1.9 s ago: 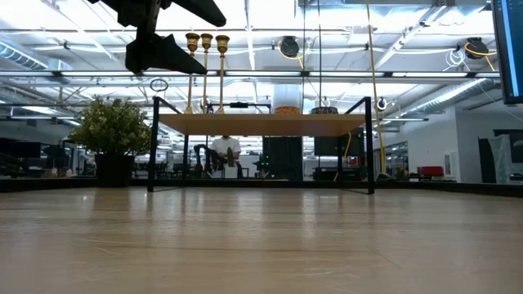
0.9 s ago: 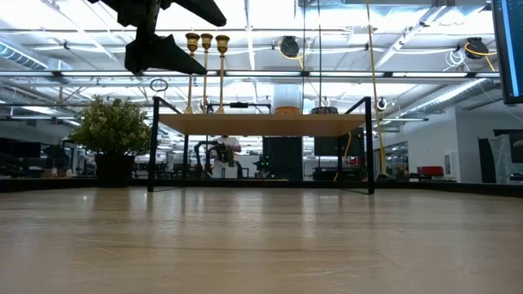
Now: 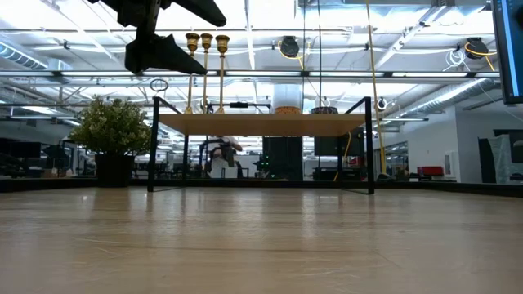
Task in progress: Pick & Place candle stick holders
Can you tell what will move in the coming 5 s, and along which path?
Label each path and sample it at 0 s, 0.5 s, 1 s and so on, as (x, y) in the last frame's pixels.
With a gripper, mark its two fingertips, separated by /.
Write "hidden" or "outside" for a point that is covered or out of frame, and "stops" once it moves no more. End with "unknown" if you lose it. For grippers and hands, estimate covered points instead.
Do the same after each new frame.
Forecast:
black-and-white patterned candle holder: hidden (441, 58) (336, 62) (323, 85) (313, 104) (311, 106) stops
robot's left gripper: (207, 73)/(225, 27) (207, 72)/(225, 27) (207, 72)/(225, 27) (207, 72)/(225, 27) (207, 72)/(225, 26) (209, 72)/(227, 27) (209, 72)/(227, 27) (209, 72)/(227, 27) (214, 64)/(231, 18) (214, 64)/(232, 17) (222, 29)/outside
robot's right gripper: outside (453, 57)/(425, 79) (339, 67)/(332, 72) (324, 98)/(321, 100) (317, 111)/(313, 112) (313, 112)/(309, 112) (314, 113)/(310, 111) (314, 112)/(309, 108) (316, 102)/(310, 97) (328, 42)/(323, 45) outside/(379, 8)

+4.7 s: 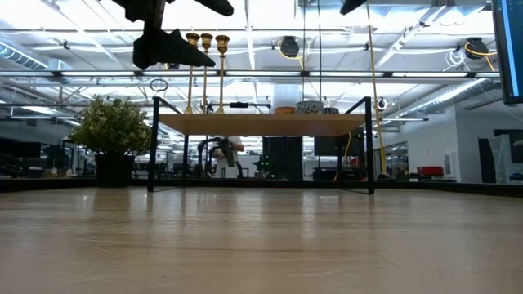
robot's left gripper: (215, 64)/(233, 15) outside outside (139, 11)/outside (116, 14)/outside (124, 29)/outside (121, 45)/(89, 6) (123, 56)/(95, 22) (124, 64)/(98, 33) stops
robot's right gripper: (346, 8)/(343, 19) outside/(391, 6) outside/(420, 11) outside/(438, 21) (450, 1)/(434, 35) (431, 30)/(420, 58) (435, 26)/(426, 53) (413, 69)/(408, 94) (429, 60)/(412, 90) stops

